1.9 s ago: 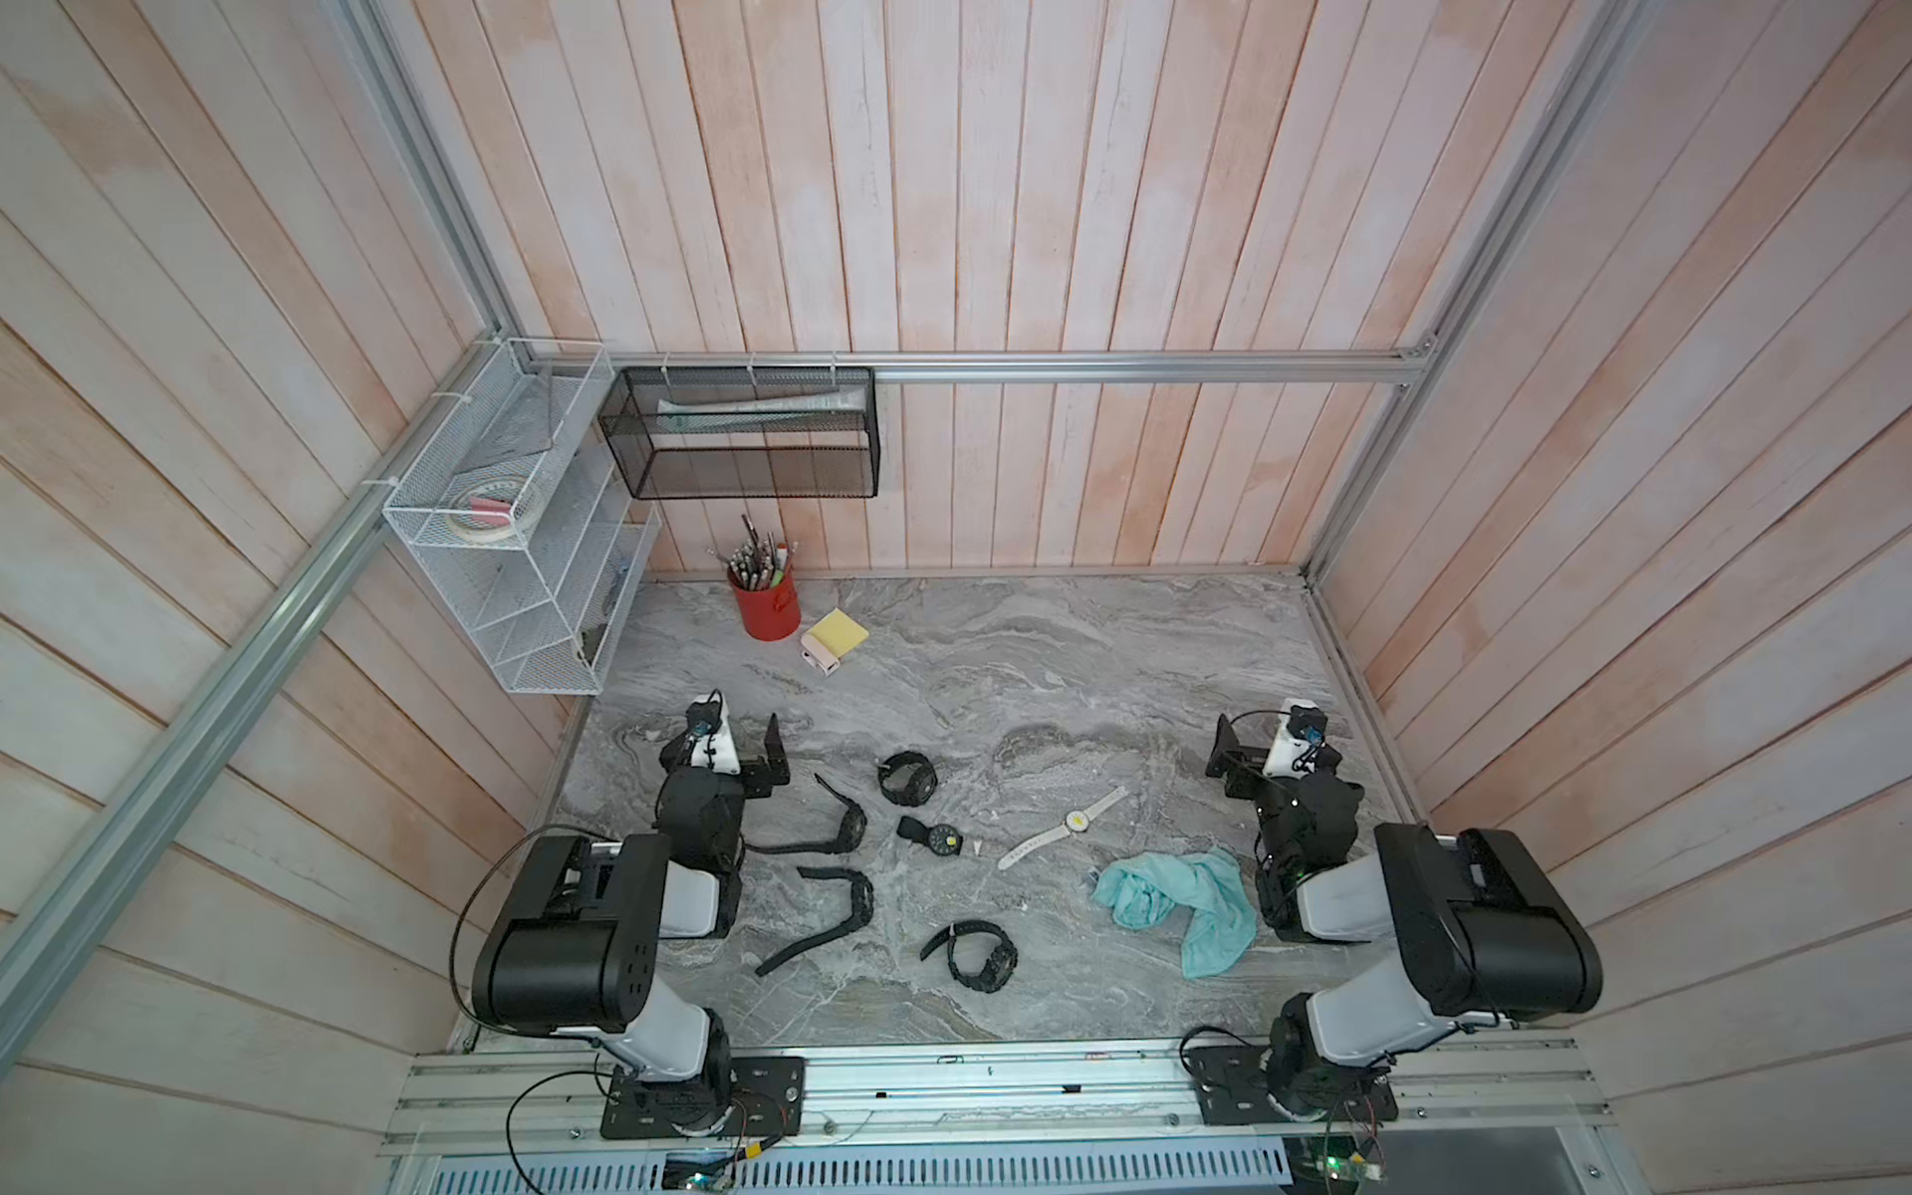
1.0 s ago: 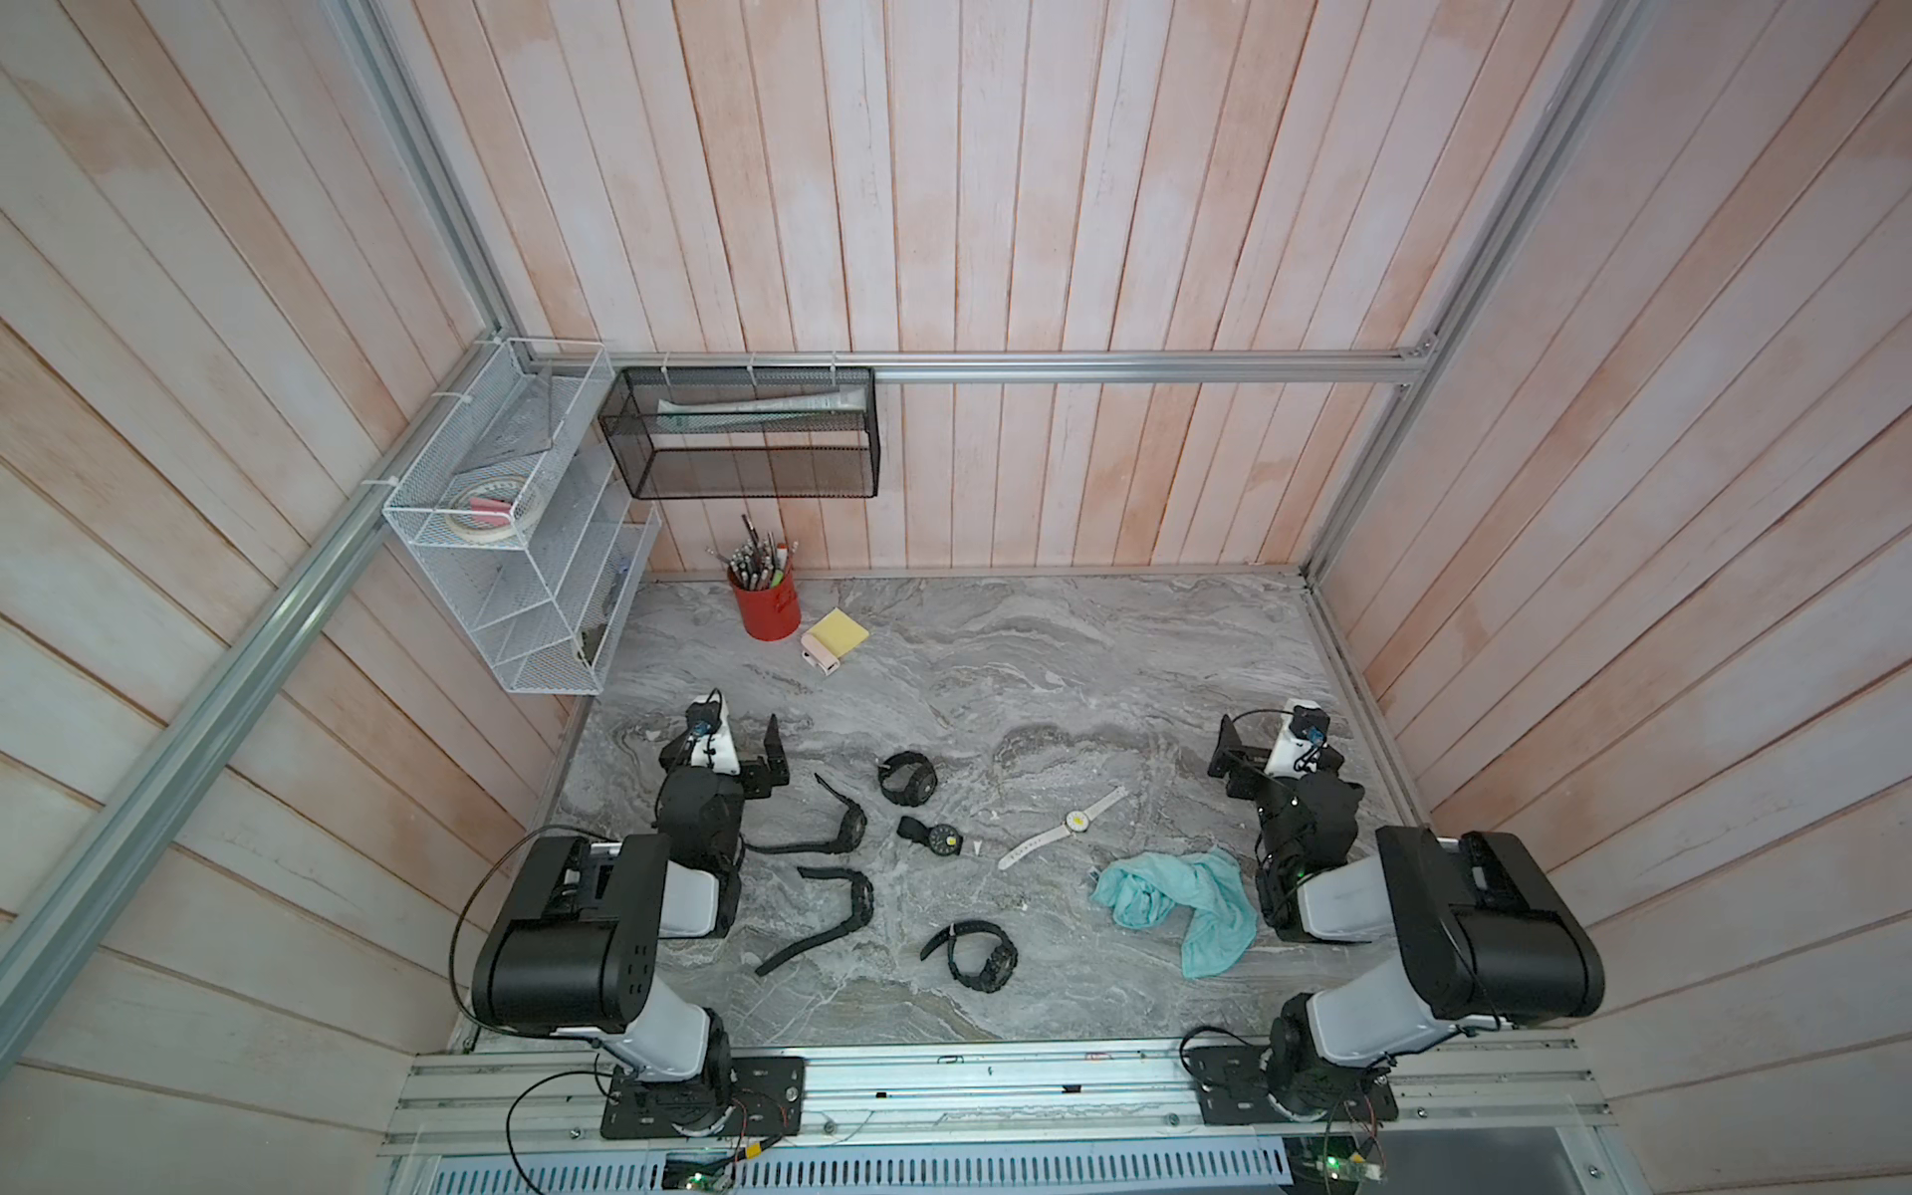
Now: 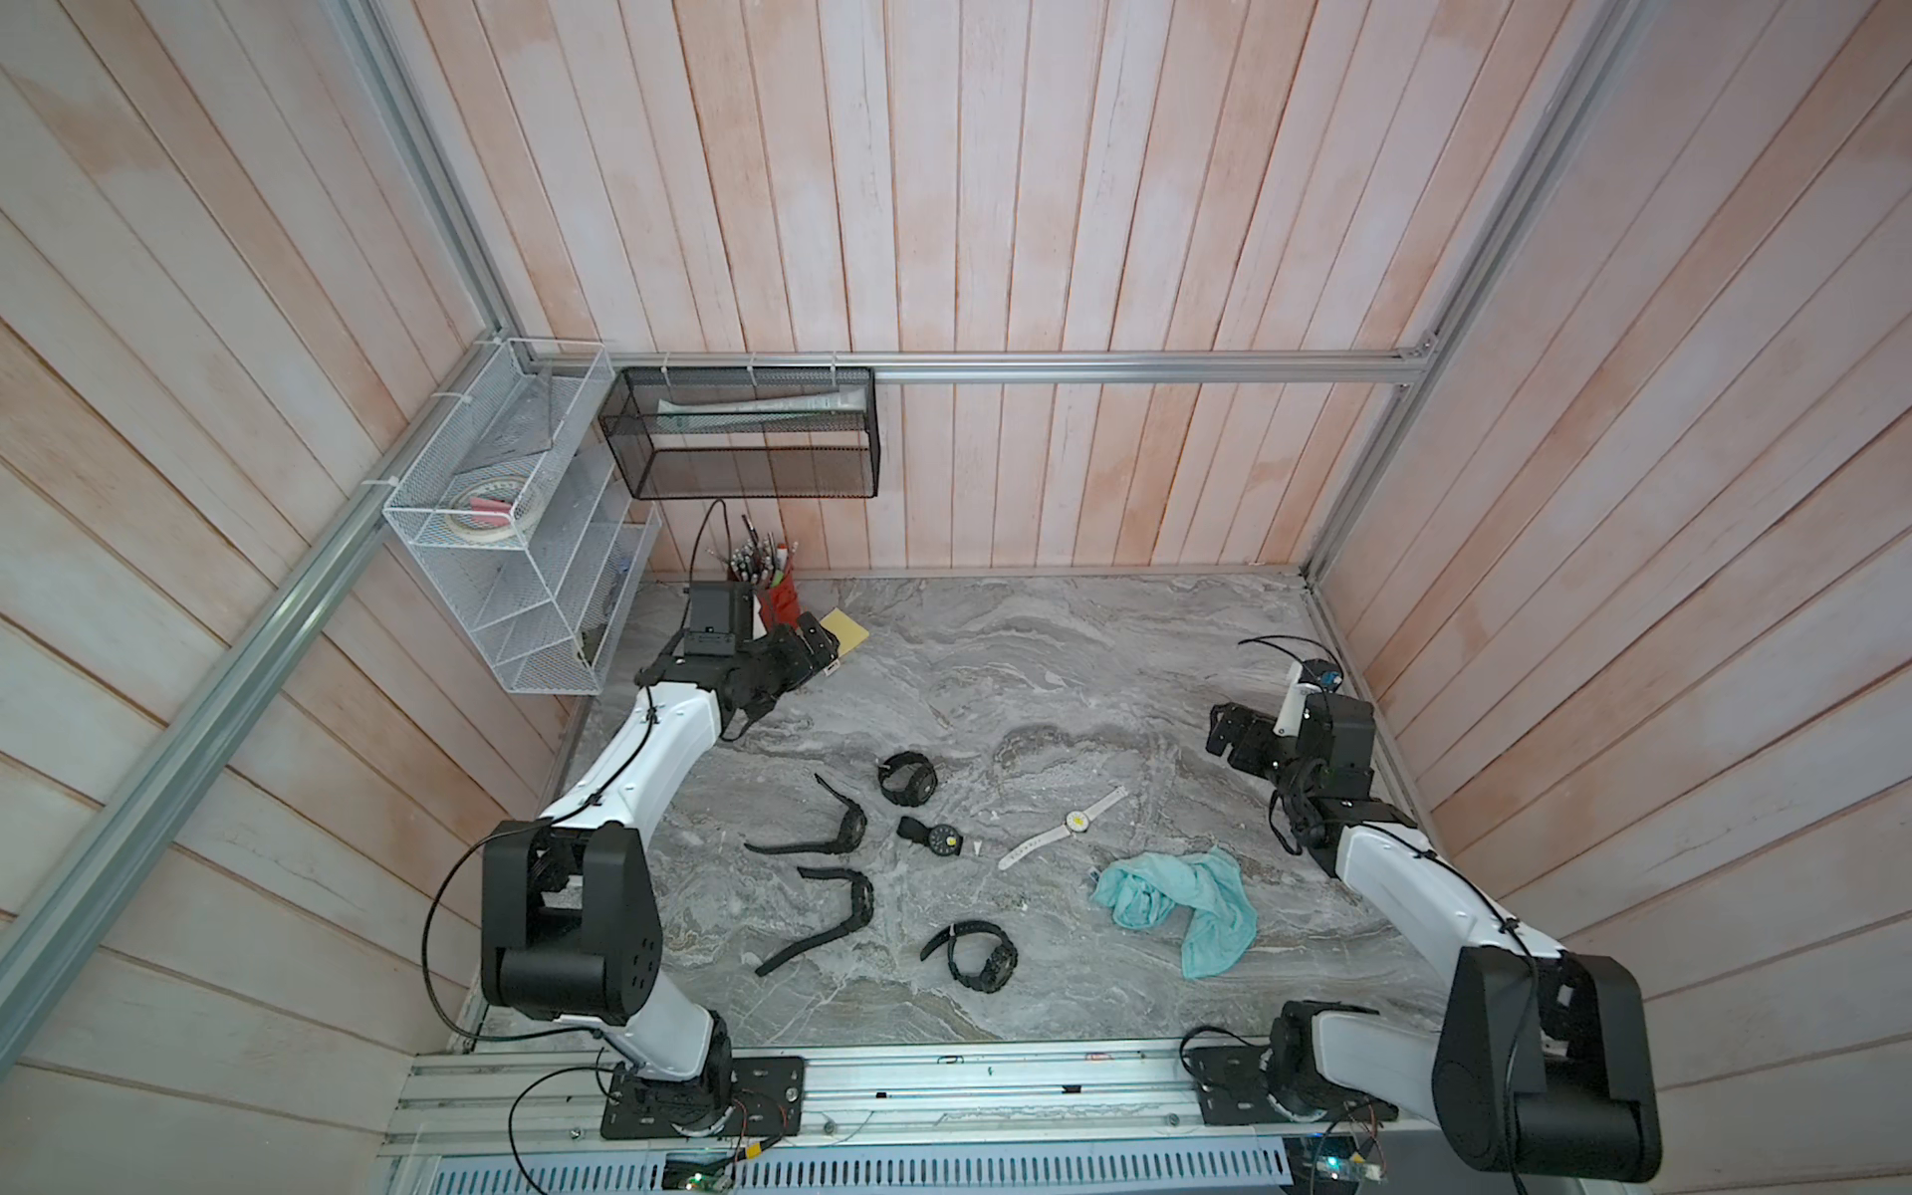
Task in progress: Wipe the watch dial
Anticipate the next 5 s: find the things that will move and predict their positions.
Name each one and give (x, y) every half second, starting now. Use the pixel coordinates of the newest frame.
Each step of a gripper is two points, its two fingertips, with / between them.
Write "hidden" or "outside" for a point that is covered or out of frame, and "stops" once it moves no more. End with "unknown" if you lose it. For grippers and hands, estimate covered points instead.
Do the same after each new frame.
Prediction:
black watch with looped strap: (905, 777) (905, 777) (905, 777) (905, 777) (905, 777) (905, 777) (899, 773) (902, 714) (899, 709) (896, 705) (907, 692)
teal cloth: (1183, 902) (1183, 902) (1183, 902) (1183, 902) (1183, 902) (1183, 902) (1183, 902) (1183, 902) (1185, 905) (1186, 908) (1165, 815)
robot's left gripper: (785, 683)/(837, 643) (881, 734)/(928, 682) (901, 757)/(940, 712) (908, 768)/(936, 743) (912, 773)/(931, 759) (921, 769)/(928, 763) (915, 756)/(918, 754) (913, 686)/(915, 683) (909, 680)/(910, 677) (909, 679)/(910, 676) (915, 666)/(916, 662)
robot's right gripper: (1216, 711)/(1280, 734) (1214, 739)/(1270, 766) (1216, 742)/(1270, 770) (1215, 742)/(1269, 770) (1213, 745)/(1268, 772) (1211, 749)/(1267, 774) (1177, 751)/(1236, 770) (1124, 823)/(1179, 833) (1123, 870)/(1171, 877) (1141, 878)/(1156, 880) (1167, 777)/(1173, 778)

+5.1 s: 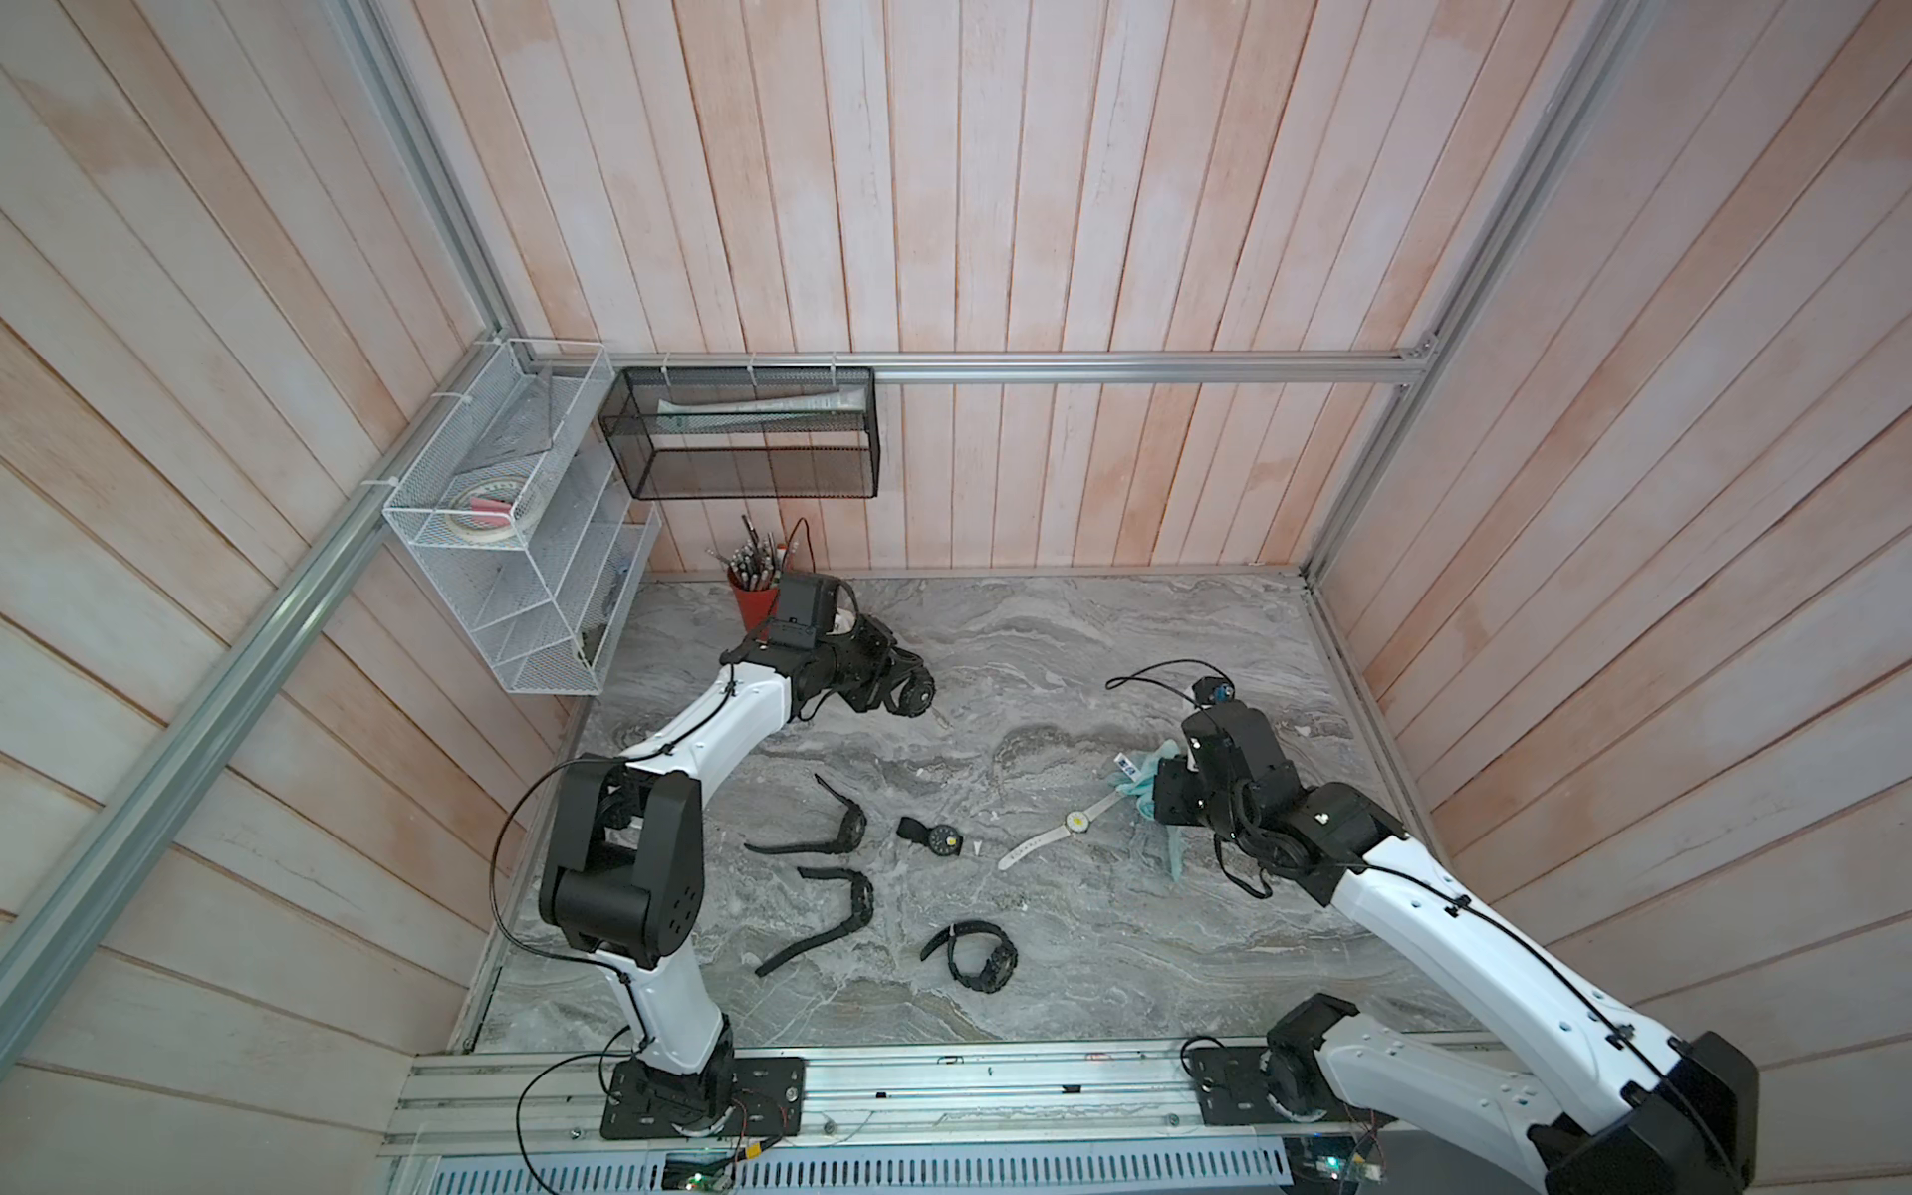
black watch with looped strap: (908, 690) (929, 669) (954, 650) (958, 644) (953, 640) (953, 631) (953, 633) (953, 633) (949, 636) stops
teal cloth: (1162, 801) (1144, 708) (1034, 680) (994, 690) stops
robot's left gripper: (919, 663)/(920, 660) (938, 641)/(939, 638) (964, 619)/(965, 616) (967, 615)/(968, 612) (961, 612)/(962, 609) (959, 604)/(960, 601) (963, 604)/(963, 601) (963, 604)/(964, 601) (961, 607)/(962, 604) stops
robot's right gripper: (1167, 771)/(1172, 772) (1140, 670)/(1145, 670) (1035, 649)/(1039, 647) (983, 647)/(987, 646) (968, 650)/(972, 648) (956, 653)/(960, 651) (974, 647)/(978, 646) (961, 652)/(965, 651) (978, 644)/(982, 643) (949, 659)/(952, 657) (966, 649)/(969, 649)

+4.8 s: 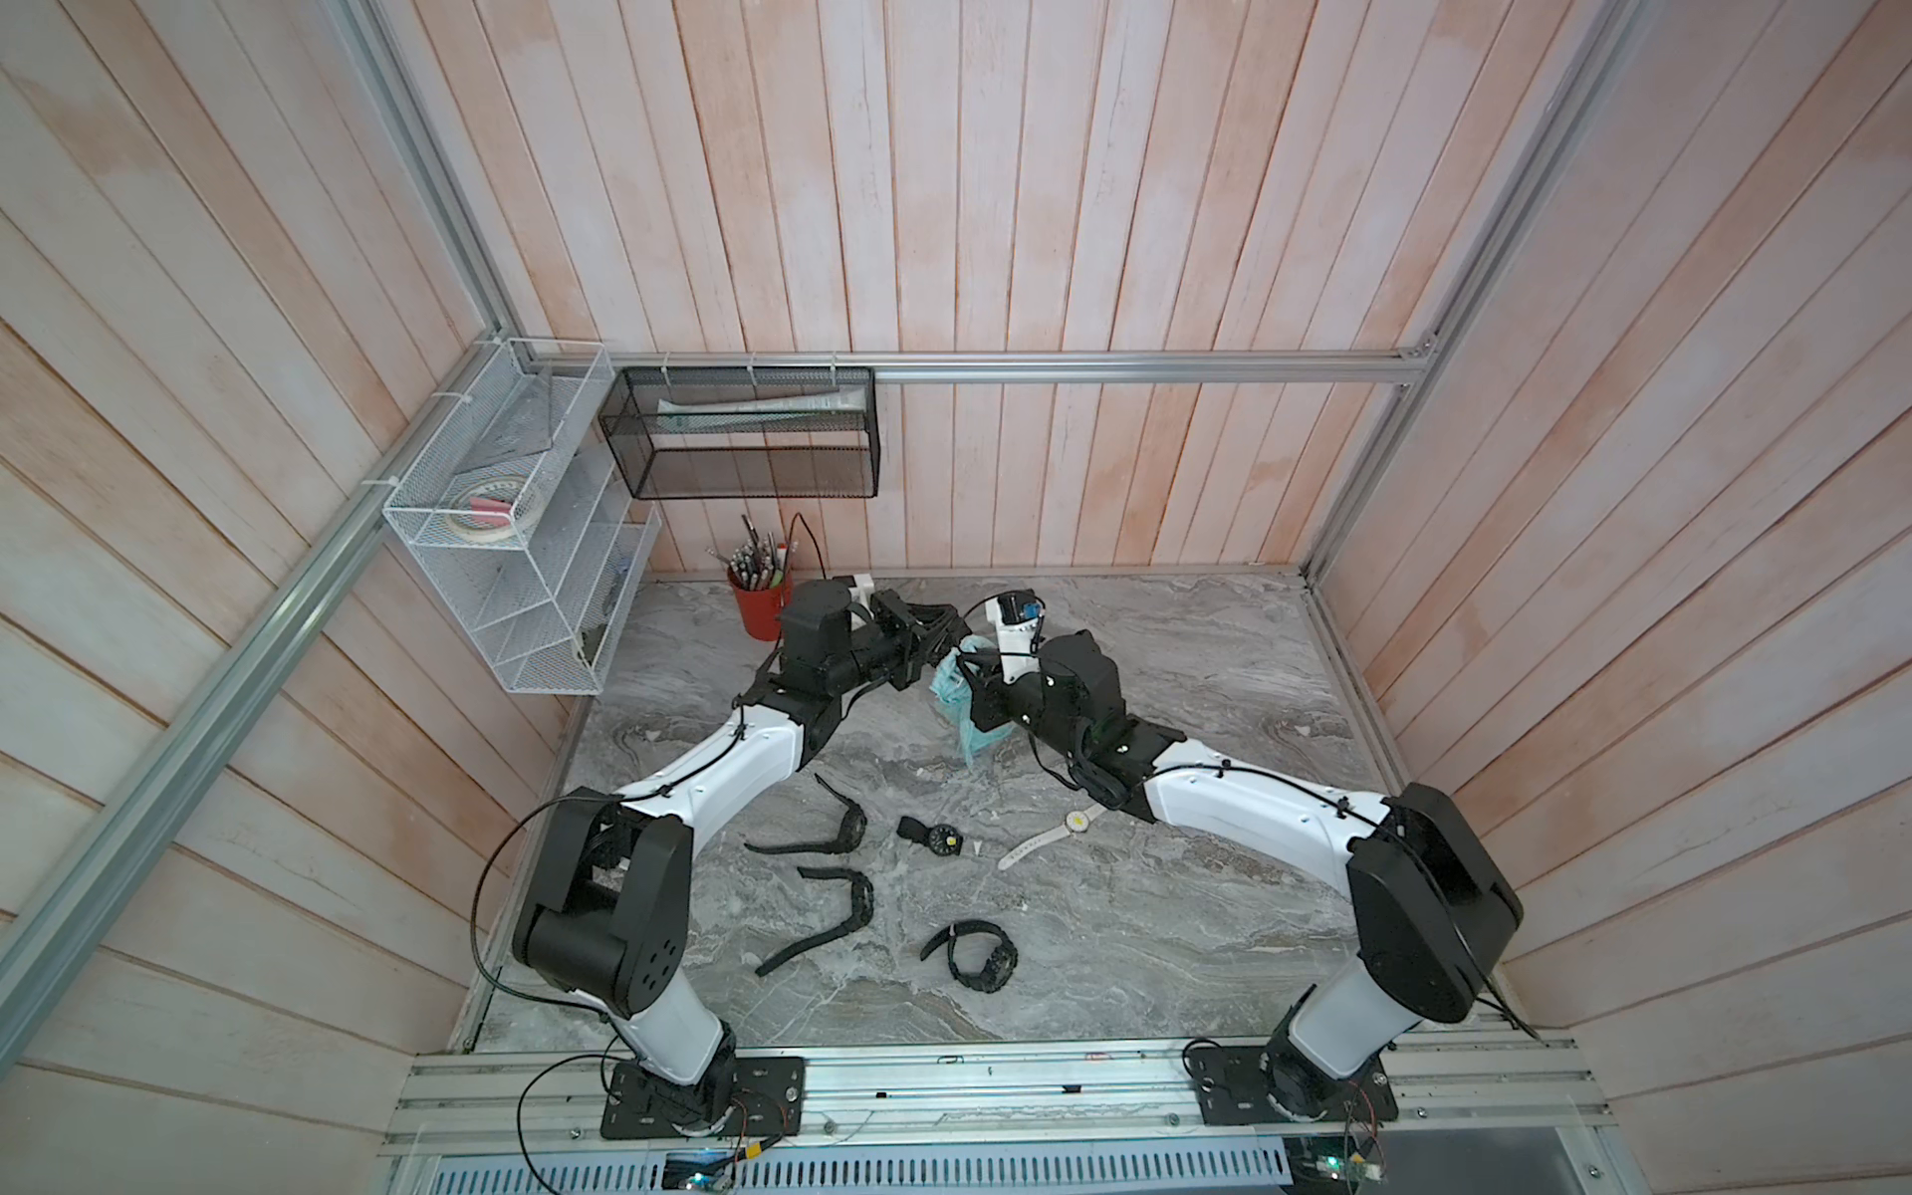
robot's right gripper: (959, 654)/(963, 652) (998, 646)/(1002, 645) (992, 655)/(996, 654) (924, 650)/(927, 648) (925, 660)/(928, 658) (947, 677)/(950, 675) (942, 667)/(946, 665) (948, 656)/(952, 654) (961, 636)/(965, 635) (998, 646)/(1002, 645) (962, 662)/(965, 660)

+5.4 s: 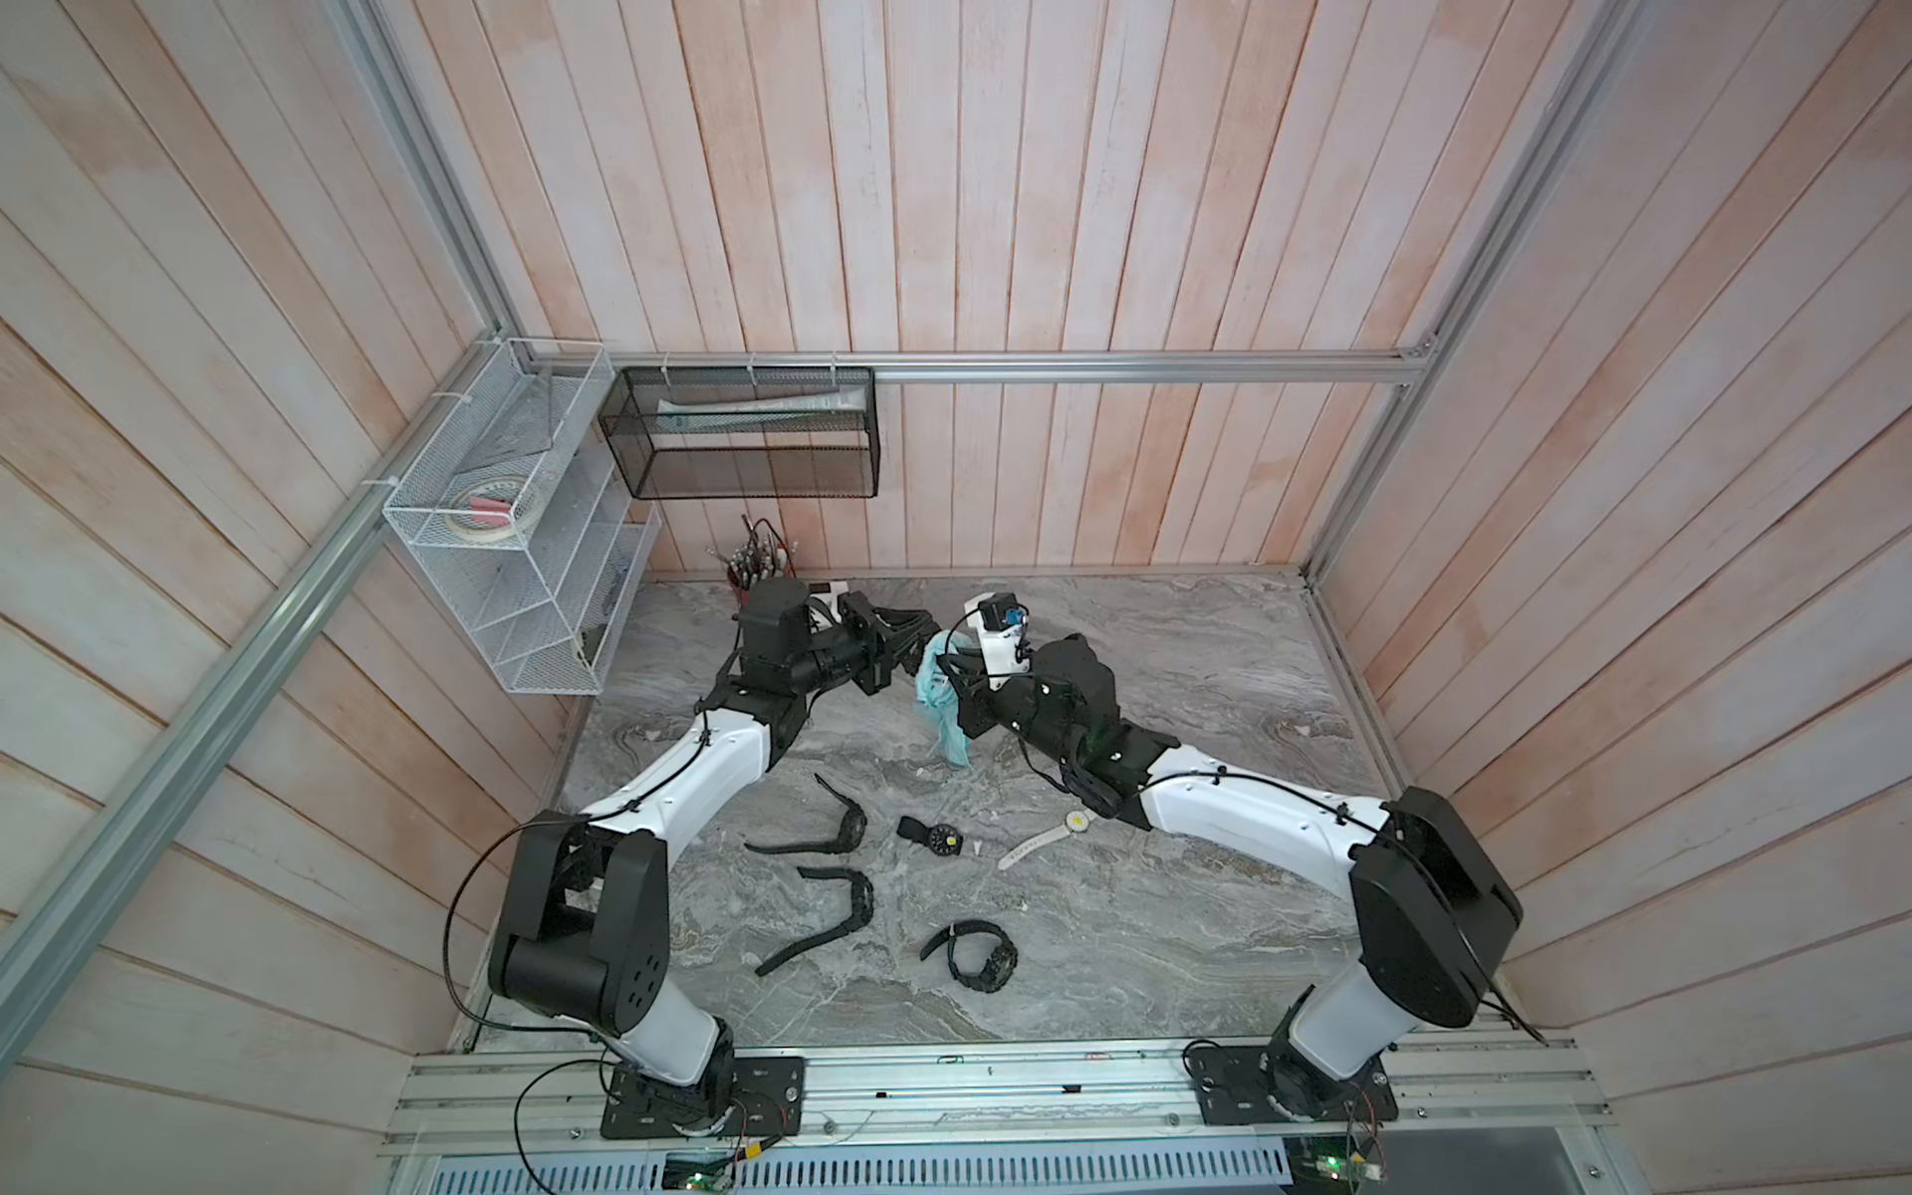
black watch with looped strap: (923, 648) (919, 654) (911, 666) (895, 688) (879, 710) stops
black watch with open strap: (828, 825) (828, 825) (828, 825) (828, 825) (828, 825) (828, 825) (828, 825) (828, 825) (828, 825) (828, 825) (841, 779)
teal cloth: (944, 696) (1021, 685) (1068, 680) (1073, 686) (1078, 692) (1081, 691) (1074, 695) (1075, 694) (1075, 693) (1073, 693) (1030, 706)
robot's left gripper: (929, 619)/(929, 616) (926, 622)/(926, 619) (923, 614)/(924, 611) (901, 677)/(902, 675) (892, 697)/(893, 695) (873, 710)/(900, 674) (837, 694)/(869, 656) (825, 807)/(854, 772) (836, 815)/(859, 791) (850, 810)/(858, 802) (861, 787)/(863, 784)
robot's right gripper: (940, 655)/(943, 653) (1018, 638)/(1022, 637) (1082, 626)/(1086, 626) (1085, 645)/(1089, 644) (1087, 647)/(1091, 647) (1091, 645)/(1095, 644) (1082, 651)/(1086, 651) (1082, 648)/(1086, 647) (1082, 648)/(1086, 647) (1080, 651)/(1084, 650) (1069, 657)/(1074, 657)

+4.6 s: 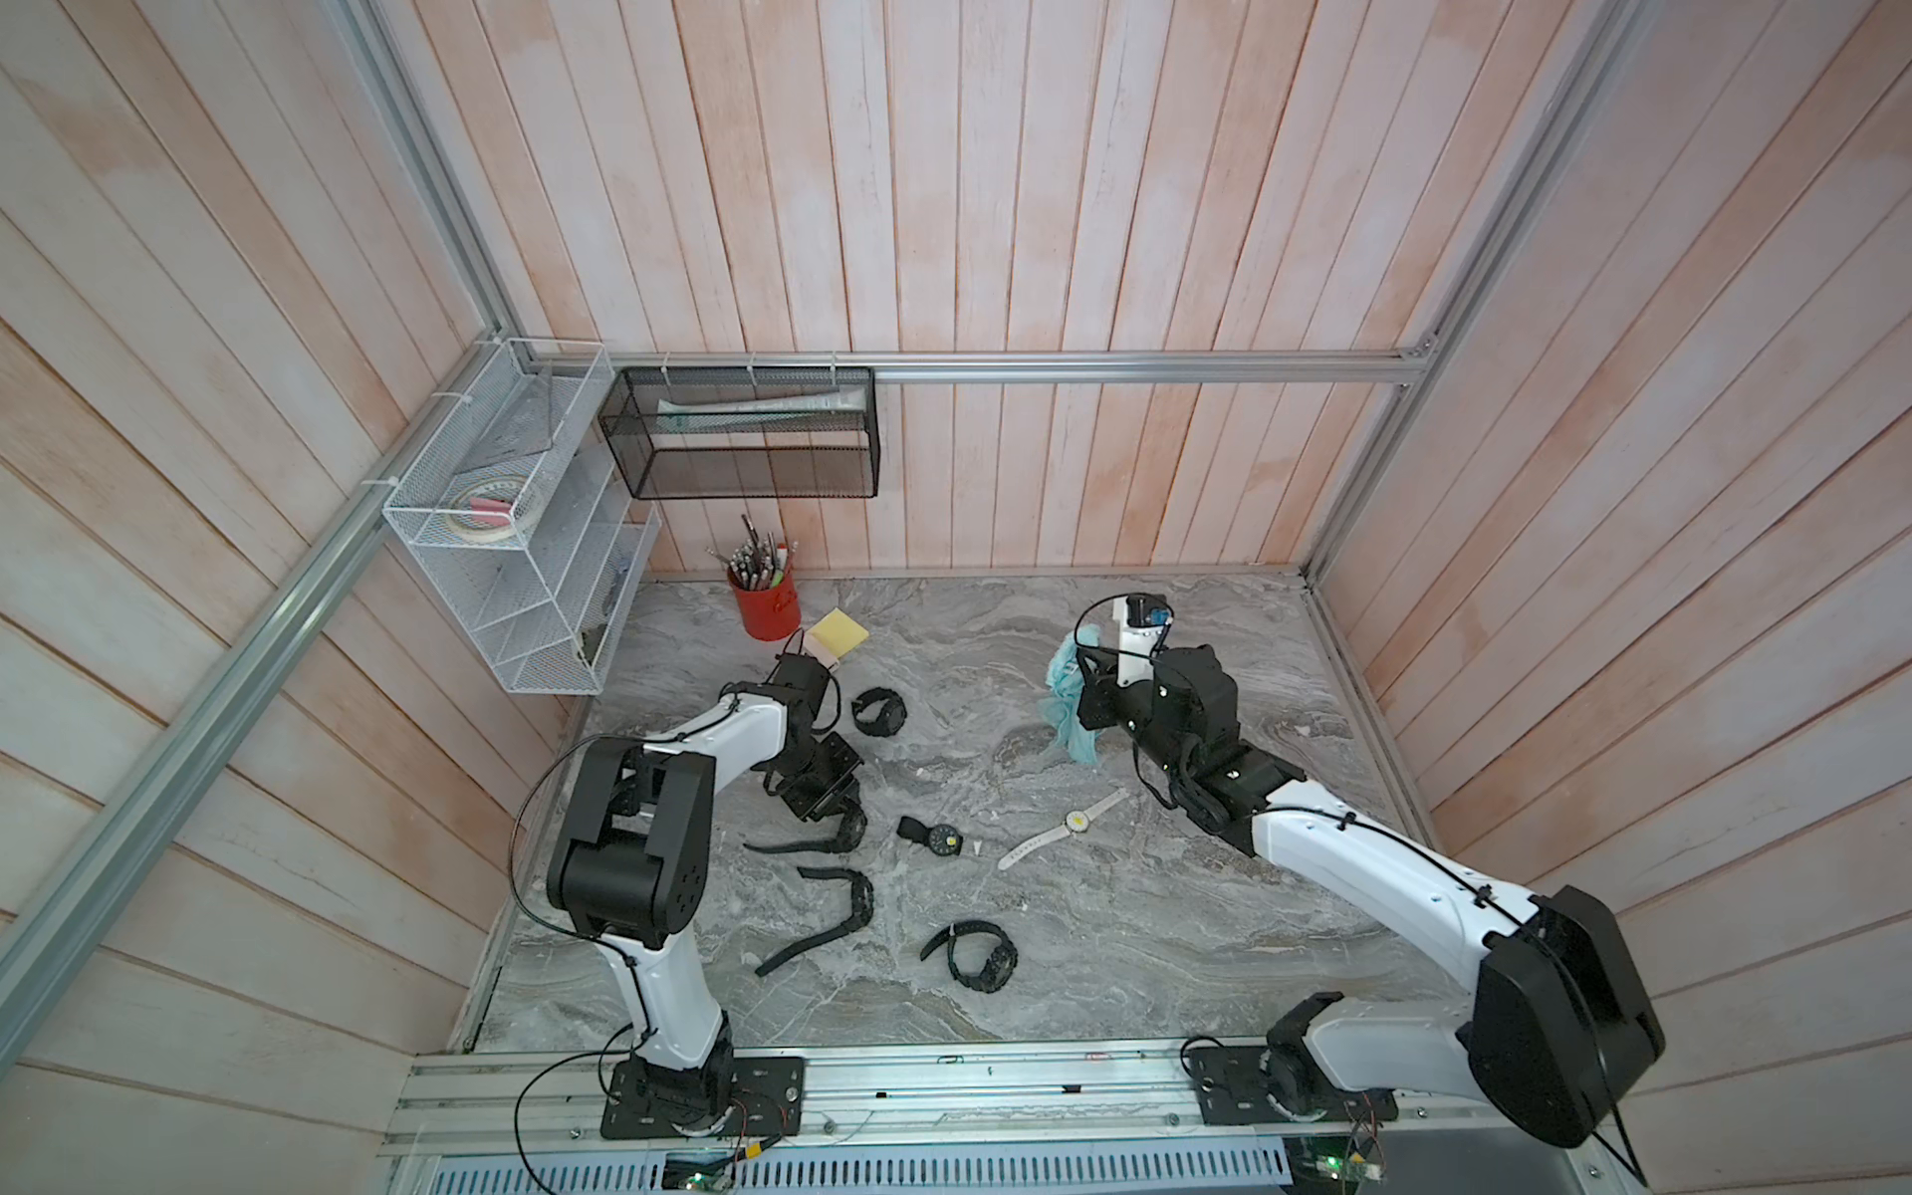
black watch with open strap: (828, 825) (844, 768) (860, 718) (871, 696) (879, 683) stops
teal cloth: (1072, 693) (1019, 710) (966, 726) (918, 734) (910, 719) (907, 716) (912, 713) (921, 713) stops
robot's left gripper: (852, 809)/(858, 802) (865, 763)/(868, 760) (884, 684)/(885, 681) (898, 664)/(899, 661) (897, 652)/(897, 649) (891, 646)/(892, 643) (892, 642)/(893, 639) stops
robot's right gripper: (1080, 651)/(1084, 650) (1055, 661)/(1059, 660) (954, 692)/(957, 689) (904, 698)/(907, 695) (894, 683)/(897, 681) (891, 679)/(895, 677) (904, 682)/(907, 680) (913, 684)/(916, 682) (910, 681)/(913, 679) (912, 674)/(915, 672) (902, 688)/(905, 685)

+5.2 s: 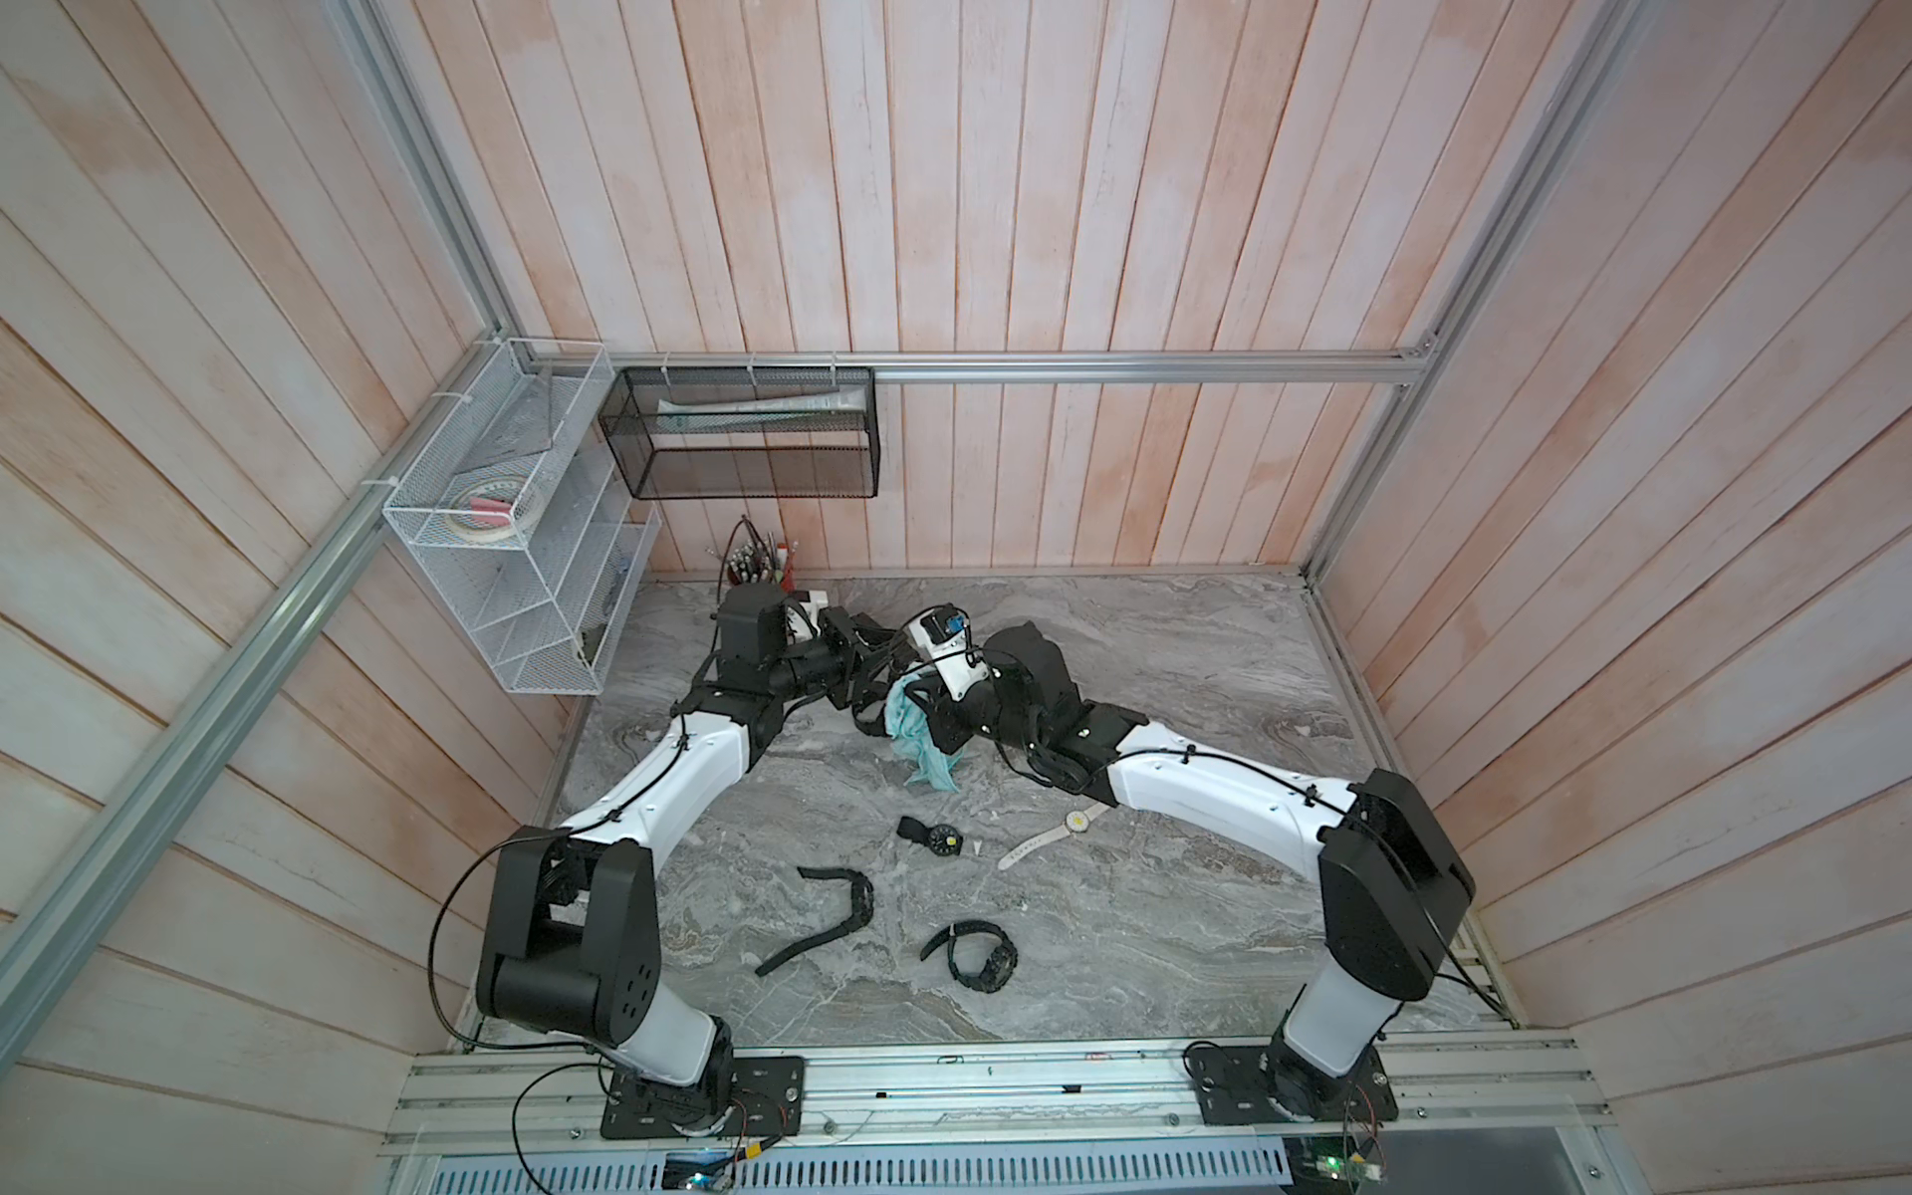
teal cloth: (920, 729) (929, 723) (924, 725) (926, 723) (924, 727) (919, 731) (926, 726) (916, 730) (929, 724) (969, 714) (1031, 693)
robot's left gripper: (905, 640)/(906, 638) (904, 645)/(904, 643) (906, 642)/(907, 639) (905, 647)/(905, 644) (905, 643)/(905, 640) (906, 644)/(906, 641) (901, 648)/(901, 646) (895, 650)/(895, 647) (894, 649)/(894, 646) (900, 659)/(901, 656) (875, 668)/(876, 666)
robot's right gripper: (905, 686)/(908, 684) (914, 680)/(918, 677) (904, 692)/(907, 690) (912, 682)/(916, 679) (905, 692)/(909, 689) (904, 690)/(907, 687) (908, 687)/(911, 684) (893, 701)/(895, 698) (908, 684)/(911, 681) (979, 664)/(982, 662) (1041, 654)/(1045, 653)

